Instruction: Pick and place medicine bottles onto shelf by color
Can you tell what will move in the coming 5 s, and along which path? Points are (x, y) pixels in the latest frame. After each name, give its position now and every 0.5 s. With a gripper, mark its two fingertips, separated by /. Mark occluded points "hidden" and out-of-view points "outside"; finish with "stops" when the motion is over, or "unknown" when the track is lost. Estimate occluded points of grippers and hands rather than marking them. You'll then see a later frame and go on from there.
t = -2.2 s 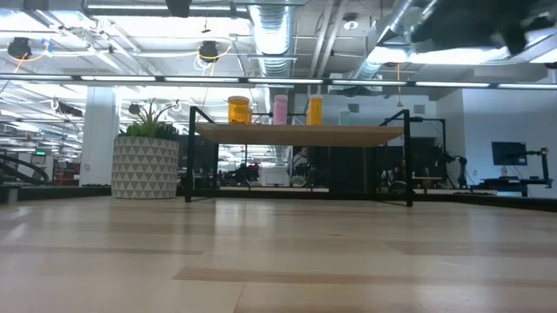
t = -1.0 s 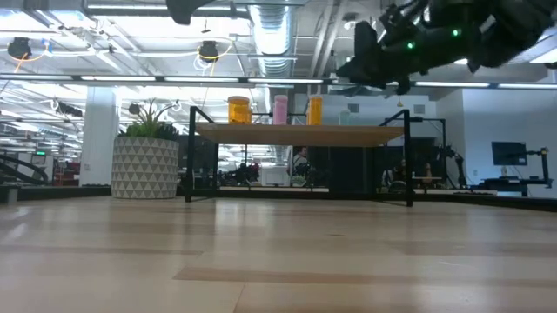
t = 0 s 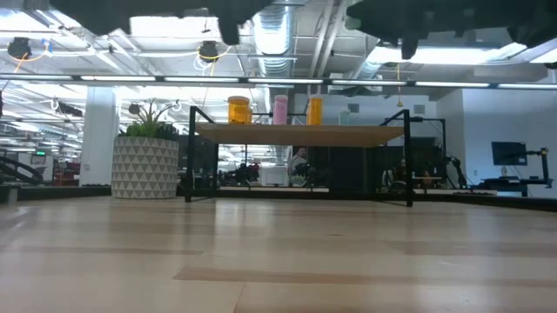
translucent green medicine bottle: (354, 11) (357, 7) (361, 3) (361, 2) (360, 3) (360, 3) (360, 4) (360, 4) (360, 4) (359, 7) (357, 19)
robot's left gripper: outside outside outside (355, 2)/outside (361, 11)/outside (363, 5)/outside (360, 6)/outside (361, 10)/outside (363, 4)/outside (363, 5)/outside (360, 24)/(364, 15)
robot's right gripper: (347, 15)/(349, 25) (354, 3)/(354, 14) outside/(356, 8) outside/(356, 10) (357, 0)/(356, 12) (357, 0)/(356, 12) (357, 1)/(356, 13) (357, 2)/(355, 14) (357, 2)/(355, 14) (357, 7)/(355, 27) (371, 9)/(370, 32)

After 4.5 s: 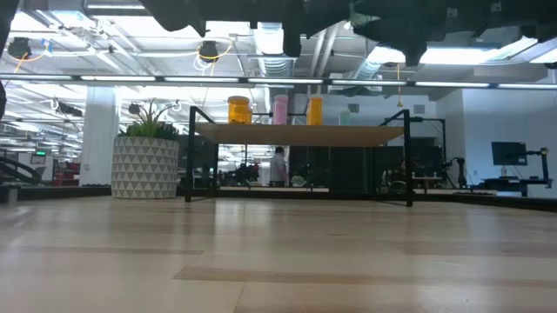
translucent green medicine bottle: (359, 7) (357, 20) (357, 25) (357, 27) (357, 28) (358, 32) (358, 39) (360, 56) (358, 90) (353, 103) (351, 111)
robot's left gripper: (362, 6)/outside (360, 24)/(364, 16) (361, 27)/(365, 19) (361, 32)/(365, 23) (361, 32)/(365, 23) (362, 30)/(366, 21) (349, 51)/(361, 33) (312, 43)/(324, 30) (301, 37)/(312, 19) (305, 27)/(314, 9) (280, 18)/outside
robot's right gripper: (357, 9)/(355, 29) (372, 8)/(370, 31) outside/(357, 26) (348, 1)/(344, 28) (347, 3)/(344, 25) (346, 7)/(344, 21) (344, 13)/(343, 26) (348, 48)/(351, 57) (346, 80)/(351, 86) (337, 99)/(343, 104) (339, 101)/(344, 105)

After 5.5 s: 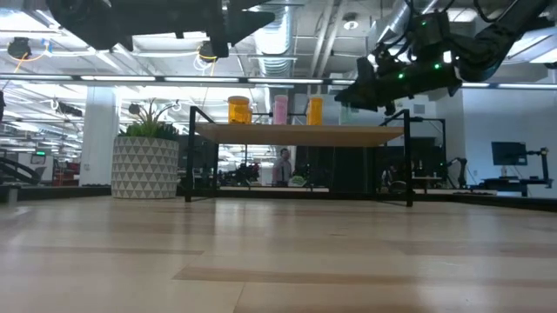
robot's left gripper: (275, 16)/outside (276, 19)/outside (276, 20)/outside (276, 20)/outside (277, 19)/outside (277, 19)/outside (272, 7)/outside outside (150, 17)/outside outside outside
robot's right gripper: (336, 100)/(341, 105) (330, 108)/(336, 112) (335, 108)/(341, 111) (337, 112)/(344, 116) (336, 109)/(345, 115) (351, 96)/(360, 103) (379, 11)/(376, 30) outside outside outside outside

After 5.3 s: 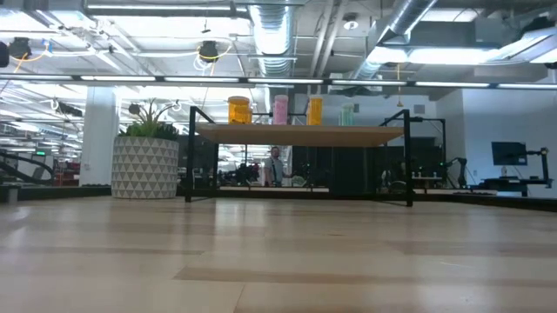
translucent green medicine bottle: hidden hidden hidden hidden hidden (253, 39) (278, 42) (284, 42) stops
robot's left gripper: outside outside outside outside (197, 21)/(188, 7) (248, 31)/(243, 21) (275, 35)/(271, 26) (277, 34)/(273, 24) stops
robot's right gripper: outside outside outside outside outside outside outside/(395, 17) (377, 2)/(368, 30) (357, 13)/(351, 42) (342, 13)/(339, 41) (334, 16)/(332, 44)

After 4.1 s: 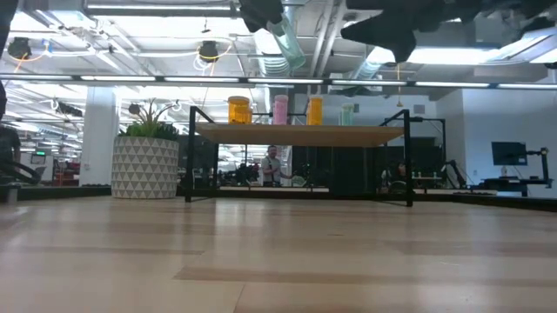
translucent green medicine bottle: (286, 41) (287, 41) (287, 40) (289, 39) (287, 40) (284, 40) (289, 40) (334, 37) (362, 62) (361, 85) (358, 96)
robot's left gripper: (280, 32)/(276, 23) (280, 31)/(276, 22) (280, 31)/(276, 22) (281, 31)/(278, 21) (279, 29)/(275, 19) (278, 30)/(273, 19) (283, 36)/(278, 20) outside outside outside outside
robot's right gripper: (349, 8)/(344, 38) (340, 10)/(337, 39) (333, 20)/(331, 48) (312, 16)/(311, 45) (281, 32)/(285, 58) (285, 35)/(286, 48) (286, 39)/(287, 50) (331, 30)/(331, 39) (361, 65)/(365, 69) (349, 89)/(354, 93) (354, 98)/(359, 101)

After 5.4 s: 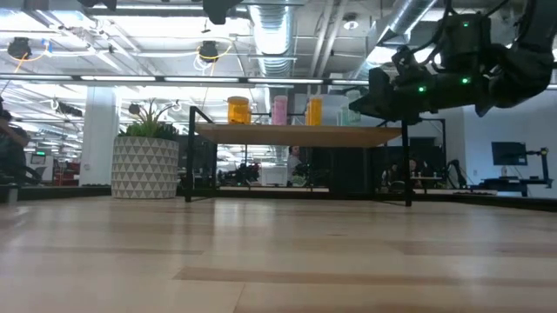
robot's right gripper: (350, 108)/(355, 110) (341, 112)/(346, 114) (342, 114)/(347, 116) (340, 114)/(349, 117) (341, 111)/(350, 114) (343, 101)/(353, 107) (341, 97)/(350, 104) (341, 101)/(351, 107) (342, 106)/(352, 111) (344, 111)/(352, 114) (342, 113)/(346, 114)

